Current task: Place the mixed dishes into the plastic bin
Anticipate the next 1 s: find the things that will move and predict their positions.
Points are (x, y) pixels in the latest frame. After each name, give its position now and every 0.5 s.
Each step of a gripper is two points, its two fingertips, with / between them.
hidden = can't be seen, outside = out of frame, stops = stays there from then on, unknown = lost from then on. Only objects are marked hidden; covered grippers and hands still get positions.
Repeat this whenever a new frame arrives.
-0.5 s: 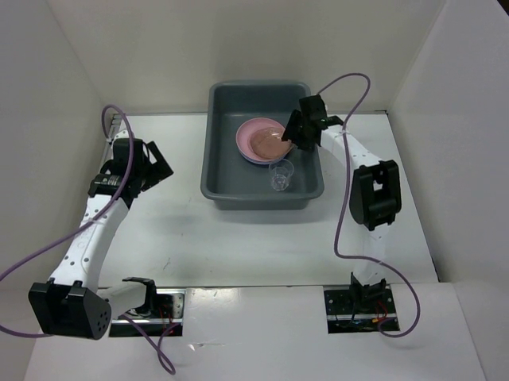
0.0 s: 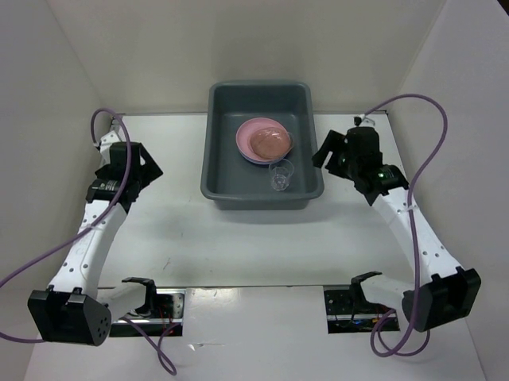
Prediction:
robot's left gripper: (128, 185)/(152, 170) (110, 201)/(131, 183) (104, 233)/(119, 209)
robot's right gripper: (314, 158)/(334, 165) (340, 175)/(363, 188) (363, 180)/(385, 198)

